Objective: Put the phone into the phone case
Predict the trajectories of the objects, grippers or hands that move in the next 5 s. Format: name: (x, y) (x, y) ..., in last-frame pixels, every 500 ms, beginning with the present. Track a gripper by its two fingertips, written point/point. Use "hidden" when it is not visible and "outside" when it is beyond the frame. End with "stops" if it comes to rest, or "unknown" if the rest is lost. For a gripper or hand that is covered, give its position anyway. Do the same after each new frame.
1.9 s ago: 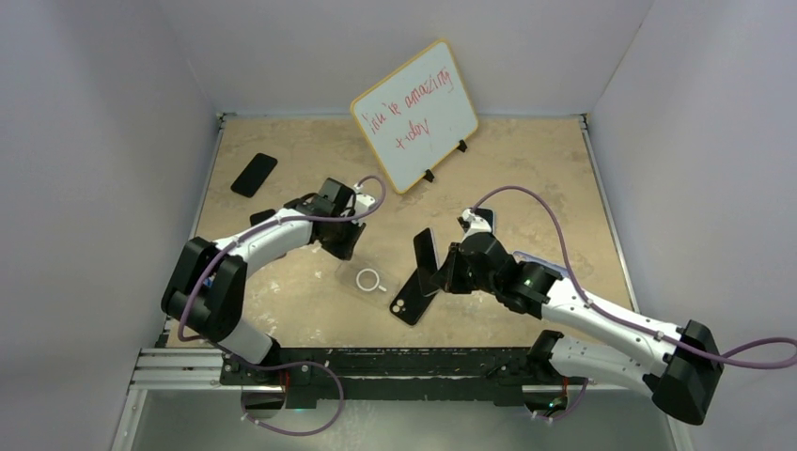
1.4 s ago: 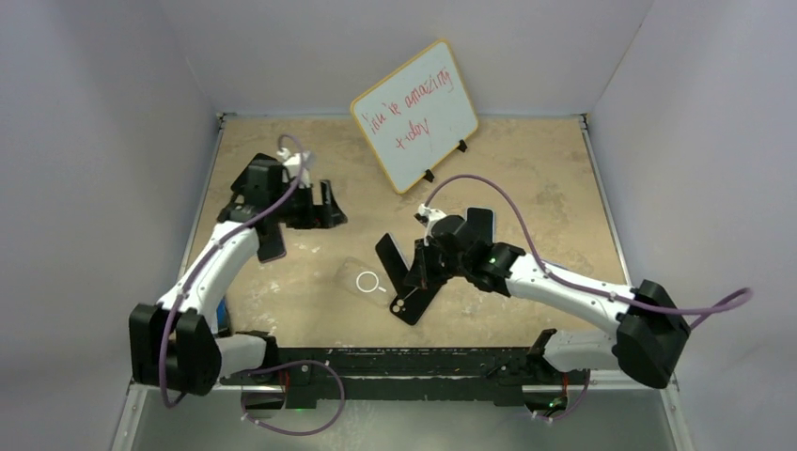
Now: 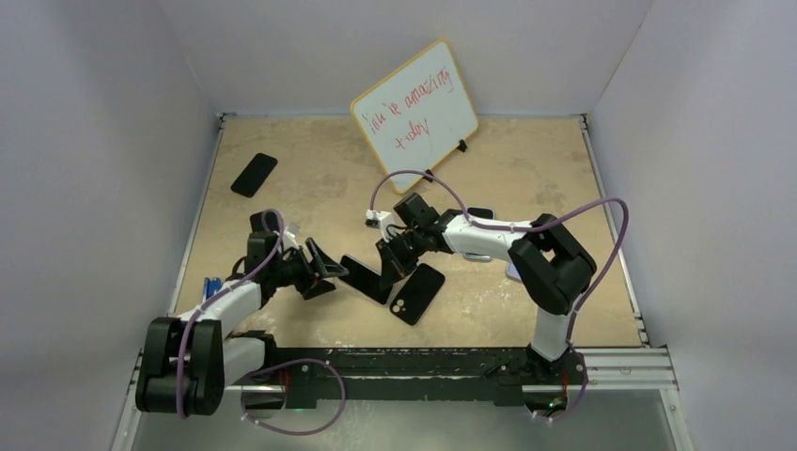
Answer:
robot's left gripper: (335, 285)/(347, 271) (341, 284)/(349, 276) (339, 277)/(347, 270) (337, 270)/(346, 264) (341, 264)/(348, 260) (339, 267)/(350, 261) (346, 270)/(355, 264) (348, 271)/(354, 267) (343, 277)/(350, 273) (348, 279)/(350, 278) (351, 279)/(354, 276)
robot's right gripper: (382, 286)/(382, 286) (381, 287)/(381, 287) (381, 287)/(383, 285) (383, 278)/(394, 272) (387, 275)/(394, 272) (389, 271)/(389, 271) (386, 274)/(386, 274) (376, 294)/(377, 294) (368, 282)/(384, 281) (356, 275)/(378, 279) (358, 262)/(377, 271)

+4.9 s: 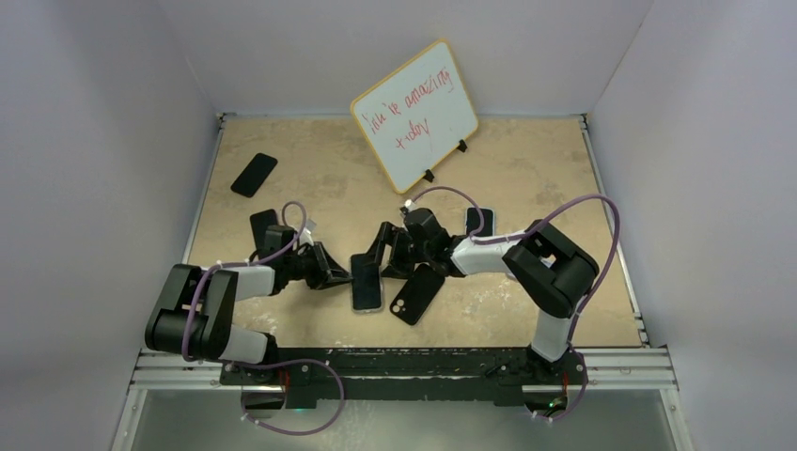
black phone with silver edge: (366, 283) (362, 277) (361, 275) (366, 273) (382, 257) (381, 246) (381, 242) (380, 244) (380, 253) (380, 261) (381, 262)
clear phone case: (366, 284) (362, 278) (361, 276) (366, 273) (382, 257) (381, 246) (381, 242) (380, 244) (380, 253) (380, 261) (381, 262)
robot's left gripper: (351, 279)/(353, 277) (351, 281)/(356, 276) (352, 284)/(357, 280) (350, 284)/(356, 279) (352, 254)/(363, 244) (358, 227)/(361, 222) (370, 229)/(369, 226) (373, 229)/(373, 229) (374, 243)/(373, 243) stops
robot's right gripper: (358, 264)/(378, 274) (349, 249)/(365, 256) (355, 278)/(369, 281) (369, 279)/(370, 279) (384, 266)/(385, 266) (385, 253)/(385, 252) (379, 252)/(380, 252) (380, 253)/(384, 249) (391, 233)/(397, 230) (385, 230)/(386, 230) (386, 233)/(390, 232)

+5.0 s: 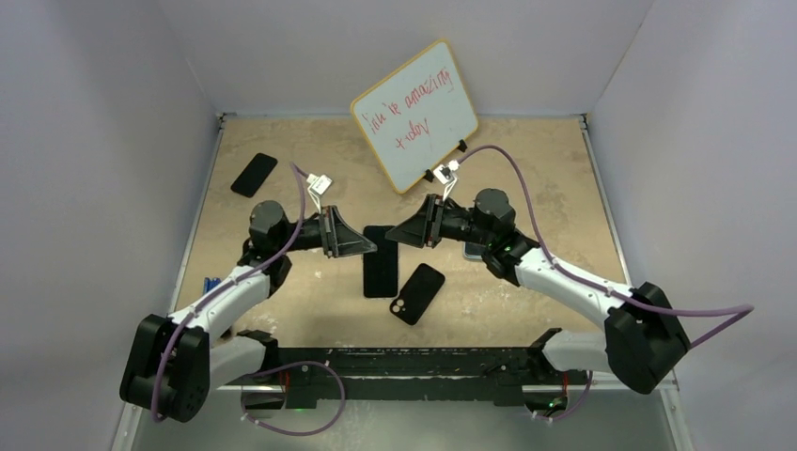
black phone with silver edge: (381, 262) (380, 247) (380, 242) (387, 240) (395, 238) (402, 237) (409, 236) (416, 236) stops
clear phone case: (381, 262) (380, 247) (380, 242) (387, 240) (395, 238) (402, 237) (409, 236) (416, 236) stops
robot's left gripper: (376, 246)/(376, 246) (373, 231)/(373, 231) (373, 226)/(373, 226) (374, 220)/(374, 219) (369, 218)/(376, 217) (355, 229)/(373, 231) (353, 241)/(372, 243) (348, 249)/(370, 249) (336, 249)/(363, 246) (333, 249)/(361, 247) (310, 246)/(341, 240)
robot's right gripper: (386, 234)/(390, 232) (391, 252)/(395, 250) (386, 254)/(386, 254) (387, 258)/(387, 257) (388, 260)/(388, 260) (408, 247)/(409, 247) (421, 240)/(422, 240) (422, 240)/(424, 241) (422, 236)/(438, 241) (425, 246)/(445, 246) (403, 273)/(414, 256)

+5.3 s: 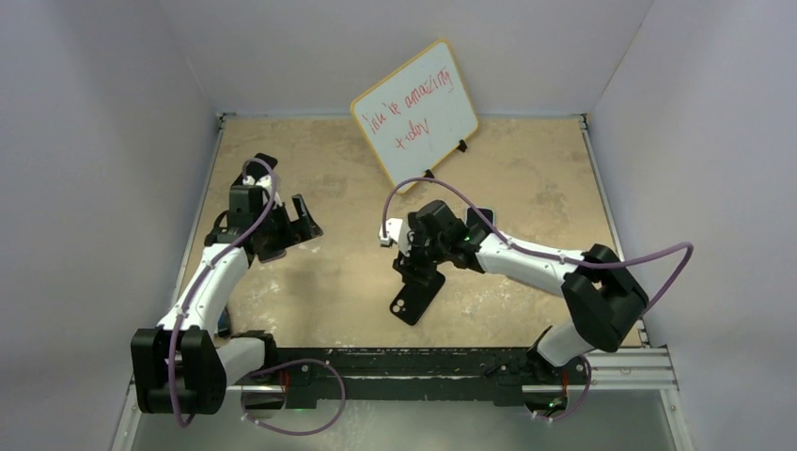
black phone case: (417, 294) (417, 294) (414, 293) (401, 291) (390, 285) stops
black phone with purple edge: (268, 235) (268, 235) (268, 235) (268, 235) (268, 235) (268, 235) (268, 235) (270, 234) (295, 239) (319, 248) (328, 253)
robot's left gripper: (291, 242)/(321, 231) (289, 242)/(319, 232) (288, 243)/(319, 232) (276, 239)/(310, 227) (253, 232)/(288, 218) (249, 236)/(282, 223) (252, 238)/(284, 227) (260, 234)/(283, 226) (285, 239)/(306, 228) (314, 251)/(328, 238) (318, 253)/(331, 239)
robot's right gripper: (403, 280)/(407, 262) (406, 291)/(406, 275) (398, 292)/(397, 286) (391, 279)/(391, 279) (392, 258)/(392, 258) (394, 259)/(394, 259) (389, 256)/(402, 252) (389, 254)/(403, 251) (381, 259)/(395, 256) (342, 261)/(356, 260) (331, 257)/(335, 256)

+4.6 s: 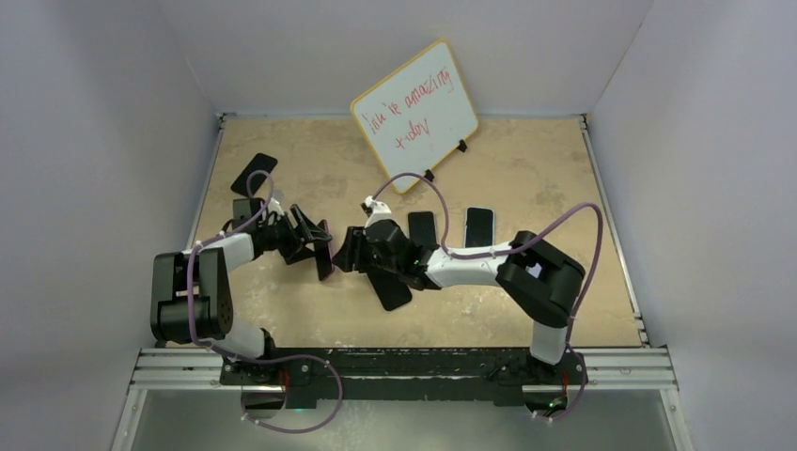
black phone with purple edge: (324, 250) (329, 254) (340, 261) (376, 262) (389, 270) (390, 274) (387, 275) (386, 276) (388, 277) stops
robot's left gripper: (315, 252)/(329, 238) (318, 254)/(331, 239) (318, 256)/(335, 239) (334, 248)/(351, 237) (349, 257)/(364, 247) (357, 263)/(370, 255) (361, 270)/(371, 264) (364, 273)/(371, 269) (366, 274)/(372, 270) stops
robot's right gripper: (334, 259)/(349, 257) (332, 256)/(332, 256) (348, 265)/(348, 265) (381, 266)/(382, 266) (398, 274)/(398, 274) (398, 279)/(398, 279) (395, 280)/(395, 280) (391, 282)/(393, 282) (396, 283)/(403, 282) (400, 283)/(411, 281) (400, 284)/(404, 283)

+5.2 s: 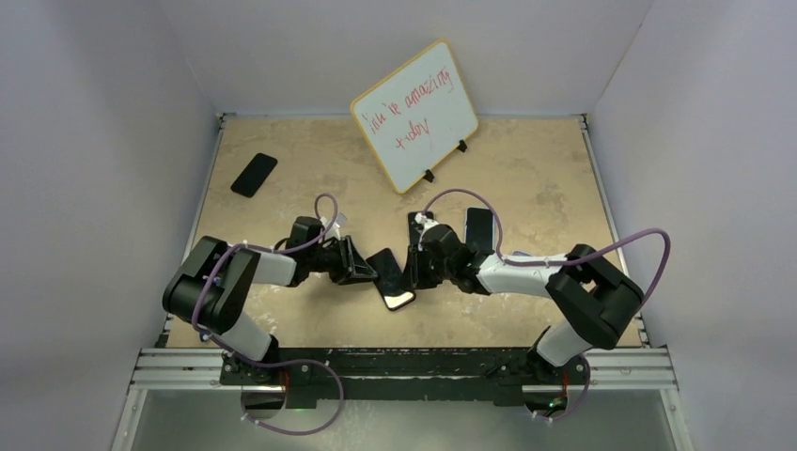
black phone case: (391, 280) (394, 280) (395, 280) (393, 281) (388, 284) (382, 284) (382, 285) (384, 284) (385, 276) (392, 251) (386, 247)
black phone with purple edge: (391, 279) (394, 279) (395, 280) (393, 281) (388, 284) (383, 284) (382, 285) (384, 284) (385, 276) (392, 251) (386, 247)
robot's left gripper: (372, 277)/(377, 274) (370, 272)/(375, 269) (369, 270)/(375, 266) (370, 271)/(375, 268) (368, 275)/(372, 273) (367, 280)/(371, 278) (365, 284)/(370, 281) (365, 283)/(371, 280) (362, 261)/(377, 255) (373, 245)/(379, 241) (381, 244)/(382, 241)
robot's right gripper: (399, 284)/(403, 283) (399, 284)/(412, 281) (395, 277)/(419, 272) (382, 276)/(405, 272) (374, 270)/(393, 273) (370, 270)/(381, 273) (383, 273)/(383, 273) (382, 273)/(385, 273) (388, 258)/(388, 258) (398, 238)/(398, 238) (394, 234)/(394, 234)

